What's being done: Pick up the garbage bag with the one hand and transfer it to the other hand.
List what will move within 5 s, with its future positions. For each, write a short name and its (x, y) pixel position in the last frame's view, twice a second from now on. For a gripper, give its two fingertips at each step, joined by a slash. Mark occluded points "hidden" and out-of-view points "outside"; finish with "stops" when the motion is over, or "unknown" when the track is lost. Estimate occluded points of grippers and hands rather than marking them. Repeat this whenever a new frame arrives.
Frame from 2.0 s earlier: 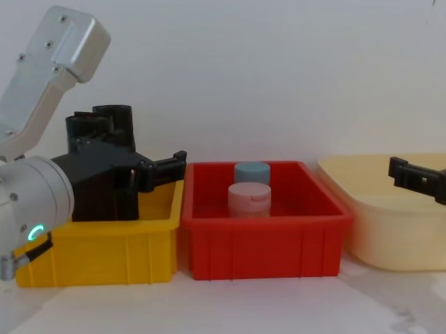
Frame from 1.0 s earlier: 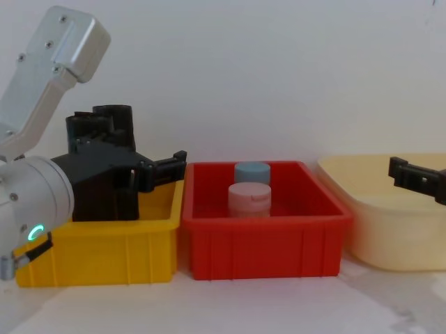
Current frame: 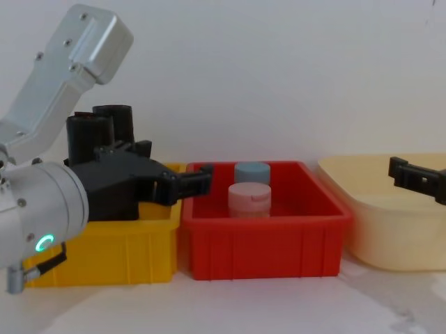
black garbage bag roll: (95, 184) (95, 184) (95, 184) (95, 184) (95, 184) (96, 183) (98, 183) (104, 176) (118, 160) (132, 144) (145, 126)
robot's left gripper: (154, 141)/(213, 165) (132, 146)/(195, 169) (68, 133)/(135, 148) (49, 128)/(113, 141) (42, 127)/(104, 139) (63, 142)/(119, 151) (87, 161)/(138, 167) (104, 168)/(140, 171) (112, 170)/(136, 172) (132, 146)/(154, 146) (152, 115)/(173, 114)

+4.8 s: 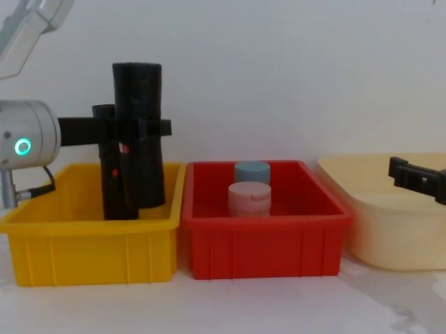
black garbage bag roll: (140, 135) (152, 114) (167, 96) (191, 97) (221, 103) (236, 93) (243, 92) (247, 92) stops
robot's left gripper: (147, 124)/(168, 123) (161, 106)/(181, 105) (177, 82)/(196, 82) (204, 90)/(222, 89) (235, 92)/(253, 90) (248, 82)/(266, 80) (257, 80)/(275, 78) stops
robot's right gripper: (393, 164)/outside (393, 164)/outside (393, 164)/outside (393, 164)/outside (393, 164)/outside (393, 164)/outside (392, 158)/outside (377, 72)/(439, 62) (328, 27)/(387, 16) (289, 41)/(344, 27) (253, 41)/(304, 25)

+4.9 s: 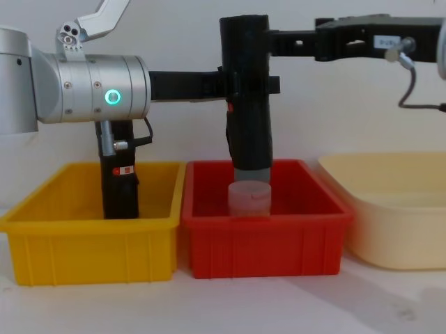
black garbage bag roll: (248, 92) (248, 92) (248, 92) (248, 92) (249, 92) (250, 92) (251, 92) (287, 84) (331, 75) (375, 65) (410, 131)
robot's left gripper: (261, 80)/(279, 78) (261, 80)/(279, 78) (261, 80)/(279, 78) (261, 80)/(279, 78) (261, 81)/(279, 78) (260, 81)/(278, 78) (258, 81)/(283, 77) (250, 82)/(291, 76) stops
robot's right gripper: (260, 41)/(312, 26) (227, 41)/(276, 24) (219, 38)/(266, 22) (209, 39)/(255, 23) (203, 46)/(245, 31) (209, 44)/(235, 35) (212, 45)/(237, 36) (226, 31)/(252, 22) (264, 5)/outside (337, 20)/(366, 6) (374, 62)/(406, 46)

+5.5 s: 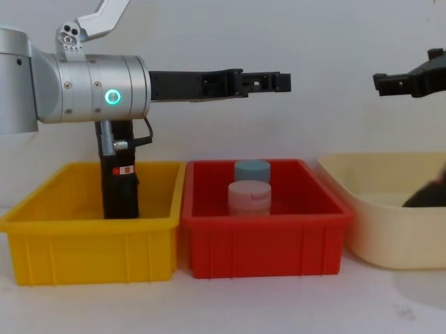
black garbage bag roll: (438, 202) (439, 216) (439, 224) stops
robot's left gripper: (250, 82)/(291, 76) (250, 82)/(290, 76) (231, 78)/(273, 73) (200, 70)/(243, 65) (190, 67)/(234, 63) (188, 66)/(232, 62) stops
robot's right gripper: (376, 80)/(427, 53) (379, 84)/(430, 57) (380, 85)/(432, 58) (380, 87)/(432, 60) (373, 103)/(424, 77) (345, 123)/(392, 96) (302, 145)/(342, 117) (267, 161)/(304, 133) (248, 171)/(285, 145) (235, 184)/(271, 158) (229, 195)/(264, 167)

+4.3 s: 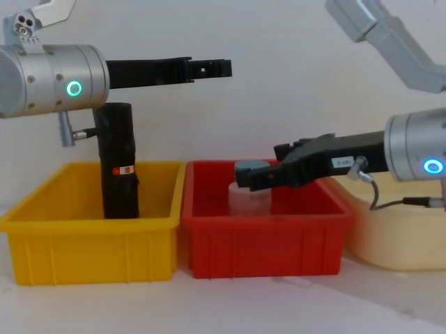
pink-lidded toothpick jar: (249, 218) (249, 218) (249, 218) (251, 216) (253, 215) (254, 214) (271, 149) (333, 133) (395, 117) (390, 199) (374, 223)
robot's right gripper: (239, 179)/(275, 153) (230, 191)/(266, 164) (224, 201)/(259, 172) (221, 209)/(253, 177) (225, 210)/(248, 186) (226, 206)/(249, 183) (245, 134)/(271, 115) (310, 81)/(339, 64) (369, 98)/(400, 81) (372, 124)/(407, 104) (367, 134)/(410, 110)

